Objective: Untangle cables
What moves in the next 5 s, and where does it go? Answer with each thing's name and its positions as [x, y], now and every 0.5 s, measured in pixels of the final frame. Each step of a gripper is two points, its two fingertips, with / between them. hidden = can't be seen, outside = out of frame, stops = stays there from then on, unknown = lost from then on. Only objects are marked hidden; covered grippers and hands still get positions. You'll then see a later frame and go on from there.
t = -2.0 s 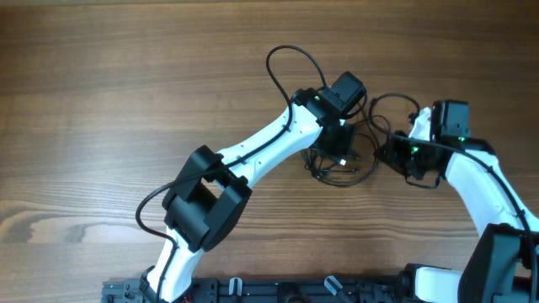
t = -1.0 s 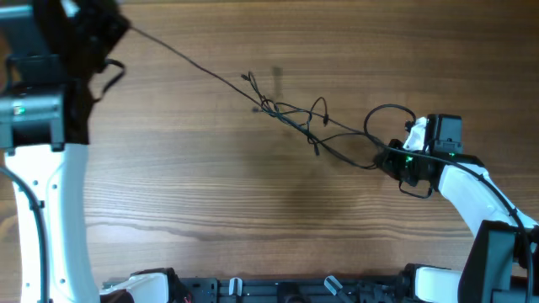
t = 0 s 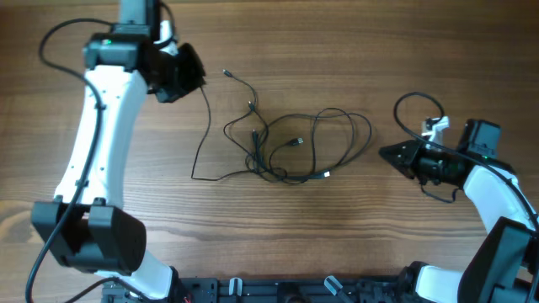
thick black cable: [307, 150] [307, 150] [307, 150] [302, 151] [299, 151] [298, 152] stops
robot's left gripper: [203, 81]/[204, 81] [186, 106]/[209, 96] [248, 152]/[264, 152] [244, 153]/[257, 159] [256, 163]/[256, 163] [256, 151]/[265, 155] [246, 167]/[257, 174] [246, 163]/[256, 171] [243, 163]/[251, 170] [240, 159]/[253, 171] [233, 159]/[249, 171]
robot's right gripper: [379, 151]/[380, 153] [302, 157]/[314, 163] [284, 170]/[295, 177] [288, 175]/[299, 186] [292, 180]/[301, 189] [283, 173]/[301, 191] stops

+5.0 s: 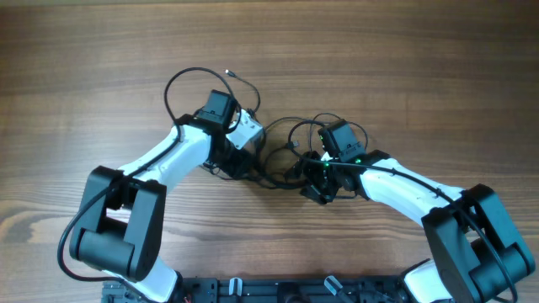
thin black cable: [246, 148] [246, 148] [246, 148] [247, 149] [248, 150] [260, 161] [255, 169] stops
black cable with silver plug: [299, 133] [299, 133] [299, 133] [300, 134] [301, 135] [293, 140] [284, 145] [282, 146] [282, 146] [279, 145] [276, 145]
thick black cable: [295, 153] [295, 153] [295, 153] [297, 154] [298, 153] [292, 142] stops
robot's left gripper: [233, 159]/[249, 171] [234, 162]/[249, 172] [234, 159]/[250, 172] [243, 162]/[255, 169] [260, 172]/[260, 172] [251, 114]/[251, 114] [231, 81]/[231, 81] [286, 103]/[286, 103] [233, 136]/[257, 134] [248, 176]/[262, 177] [259, 174]/[260, 174]
robot's right gripper: [286, 176]/[301, 192] [286, 176]/[301, 192] [286, 177]/[301, 192] [286, 177]/[301, 192] [293, 180]/[304, 191] [313, 176]/[313, 176] [347, 157]/[351, 161] [320, 143]/[334, 157] [327, 145]/[340, 163] [320, 166]/[334, 175] [309, 163]/[327, 173]

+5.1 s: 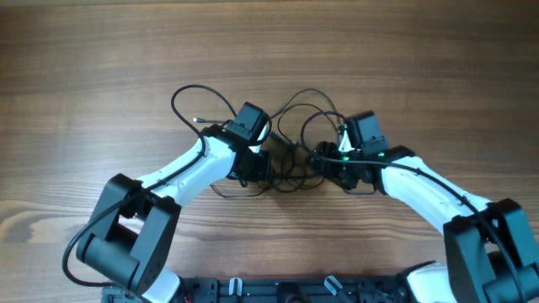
thin black cable: [253, 170] [253, 167] [259, 120] [245, 171] [248, 175] [247, 178] [246, 179] [245, 177] [242, 137] [226, 69] [177, 121]
black cable with silver plug: [276, 145] [271, 138] [291, 130] [291, 150] [291, 150] [291, 150] [291, 150] [291, 149] [294, 141] [303, 121] [300, 119]
thick black cable: [295, 140] [295, 135] [286, 128] [285, 139] [286, 140] [288, 140] [288, 140] [288, 139] [290, 135] [290, 125] [246, 137]
robot's left gripper: [259, 174]/[259, 174] [262, 167]/[262, 167] [222, 78]/[222, 78] [98, 46]/[98, 46] [225, 122]/[256, 126] [241, 155]/[267, 164] [225, 124]/[258, 133] [221, 147]/[248, 153] [241, 158]/[241, 158] outside [161, 42]/[161, 42]
robot's right gripper: [305, 163]/[324, 174] [298, 166]/[304, 170] [315, 162]/[316, 162] [343, 151]/[344, 151] [341, 150]/[344, 153] stops

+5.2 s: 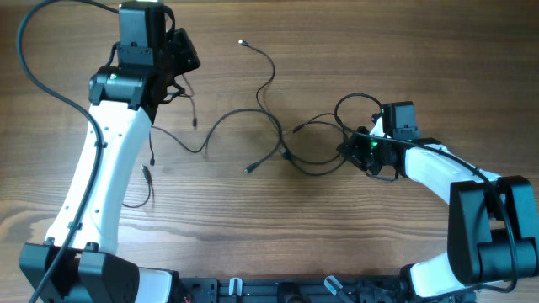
thin black cable: [160, 139] [215, 94] [254, 102] [268, 109] [294, 107] [263, 90] [281, 104] [219, 78] [165, 106] [135, 136] [149, 154]
black cable with silver plug: [299, 118] [299, 118] [299, 118] [299, 118] [299, 118] [301, 120] [301, 120] [306, 120] [307, 123] stops
thick black cable: [232, 141] [240, 139] [245, 139] [248, 139] [263, 141] [261, 141] [260, 141] [269, 141] [273, 141] stops
robot's left gripper: [182, 45]/[183, 45] [226, 11]/[226, 11] [262, 63]/[262, 63] [273, 62]/[273, 62] [264, 59]/[264, 59] [254, 55]/[254, 55] [280, 72]/[280, 72] [148, 28]/[148, 28] [65, 47]/[65, 47] [137, 96]/[137, 96] [130, 142]/[161, 114]
robot's right gripper: [339, 149]/[344, 153] [326, 139]/[338, 147] [300, 143]/[310, 126] [274, 135]/[289, 128] [384, 133]/[384, 133] [348, 109]/[365, 117] [264, 135]/[282, 133] [325, 125]/[349, 134] [345, 144]/[345, 144] stops

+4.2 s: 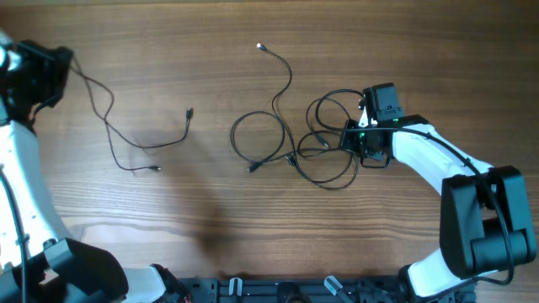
thin black cable: [128, 126] [141, 144] [155, 163] [168, 181] [167, 174] [167, 164] [149, 107] [141, 90] [147, 105] [152, 105] [152, 105]
robot's left gripper: [73, 49]/[73, 49] [135, 140]/[161, 116] [114, 133]/[146, 101] [161, 184]/[195, 172] [157, 149]/[195, 150] [171, 155]/[203, 169] [159, 114]/[159, 114] [120, 90]/[132, 94] [128, 75]/[152, 72] [228, 144]/[257, 134] [253, 162]/[273, 156]
robot's right gripper: [345, 144]/[345, 144] [345, 144]/[345, 144] [345, 144]/[345, 144] [345, 144]/[345, 144] [345, 144]/[345, 144] [344, 144]/[345, 144] [344, 142]/[345, 143] [344, 142]/[345, 142] [336, 136]/[346, 139] [311, 156]/[335, 154] [309, 150]/[328, 149]

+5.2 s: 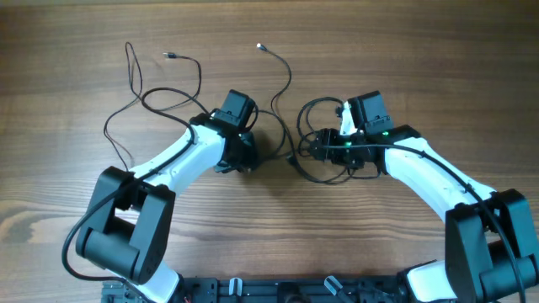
black cable with silver plug: [307, 123] [301, 112] [295, 101] [304, 97] [371, 118] [438, 139] [420, 136] stops
thick black cable: [275, 141] [273, 139] [272, 137] [272, 135] [279, 139] [285, 143] [285, 143] [285, 143] [286, 147] [285, 150] [278, 151]
robot's left gripper: [239, 164]/[253, 159] [240, 159]/[250, 156] [239, 159]/[250, 156] [238, 159]/[249, 155] [237, 160]/[249, 156] [236, 160]/[249, 156] [233, 161]/[252, 156] [242, 159]/[243, 159] [251, 165]/[252, 165] [266, 171]/[266, 171] [258, 148]/[259, 148]
robot's right gripper: [309, 150]/[329, 156] [320, 150]/[325, 153] [318, 154]/[319, 154] [330, 48]/[330, 48] outside [486, 98]/[486, 98] [432, 91]/[461, 117] [332, 128]/[365, 136] [287, 173]/[299, 174] [278, 164]/[295, 170] [287, 159]/[288, 159]

